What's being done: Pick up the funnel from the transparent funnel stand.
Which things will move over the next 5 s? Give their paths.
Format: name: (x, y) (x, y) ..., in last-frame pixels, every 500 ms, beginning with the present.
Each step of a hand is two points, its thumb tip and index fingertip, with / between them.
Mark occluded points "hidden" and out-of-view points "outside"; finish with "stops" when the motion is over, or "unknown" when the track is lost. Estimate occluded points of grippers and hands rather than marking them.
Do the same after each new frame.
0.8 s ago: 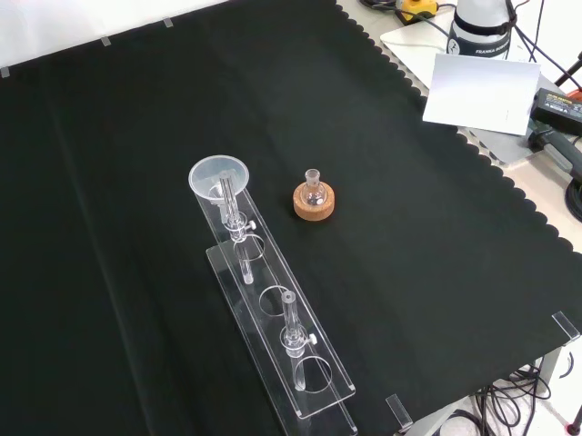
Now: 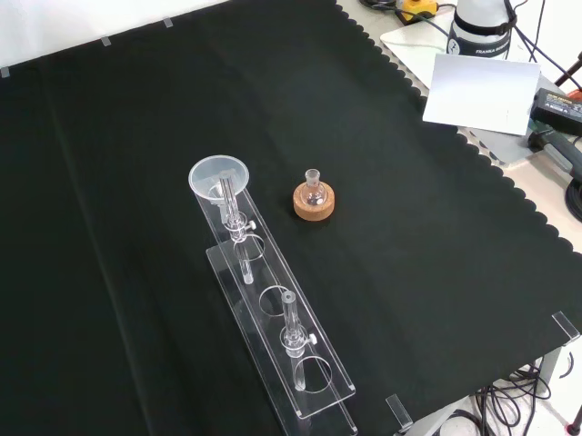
white five-fingered robot hand: outside outside outside (256, 22)/(185, 7) (266, 55)/(188, 39) (276, 95)/(190, 81) (278, 121)/(189, 113) (277, 145)/(187, 144) (275, 164)/(183, 168) (271, 176)/(178, 182) (267, 183)/(175, 190)

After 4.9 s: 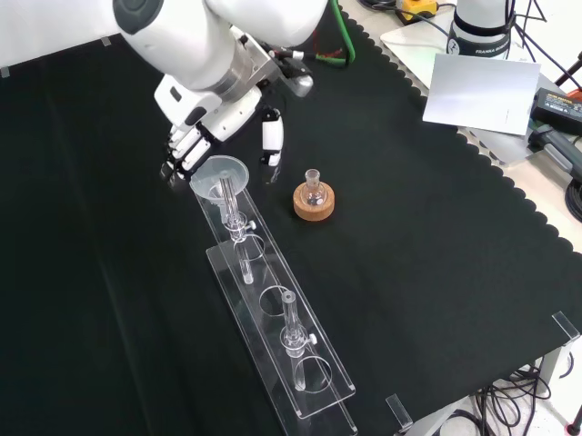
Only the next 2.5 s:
translucent plastic funnel: (220, 183) (220, 183) (220, 183) (220, 183) (220, 176) (222, 153)
white five-fingered robot hand: (267, 183)/(176, 189) (264, 187)/(173, 193) (262, 191)/(171, 197) (259, 192)/(172, 199) (255, 187)/(179, 189) (252, 170)/(176, 164)

